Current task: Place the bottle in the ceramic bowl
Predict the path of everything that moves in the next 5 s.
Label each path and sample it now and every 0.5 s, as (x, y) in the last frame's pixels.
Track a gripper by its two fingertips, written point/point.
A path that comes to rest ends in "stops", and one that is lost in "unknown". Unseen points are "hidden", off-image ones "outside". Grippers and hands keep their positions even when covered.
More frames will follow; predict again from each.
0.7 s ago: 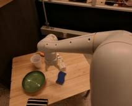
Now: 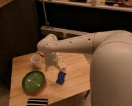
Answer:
clear plastic bottle with white label: (61, 63) (61, 63) (61, 63) (61, 63) (61, 63) (61, 63) (61, 63) (61, 63) (61, 63) (61, 63) (55, 62)
robot's right gripper: (46, 70)/(59, 68) (46, 70)/(59, 68) (46, 70)/(59, 68) (46, 70)/(59, 68) (47, 67)/(60, 65) (54, 57)/(65, 54) (55, 56)/(66, 53) (56, 63)/(65, 60) (56, 67)/(65, 64) (60, 66)/(62, 65) (57, 63)/(58, 63)

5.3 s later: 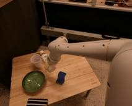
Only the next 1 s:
clear plastic bottle with white label: (48, 62) (35, 72) (31, 79)
robot's right gripper: (50, 66)/(51, 65) (38, 76)/(38, 76) (31, 84)/(37, 79)

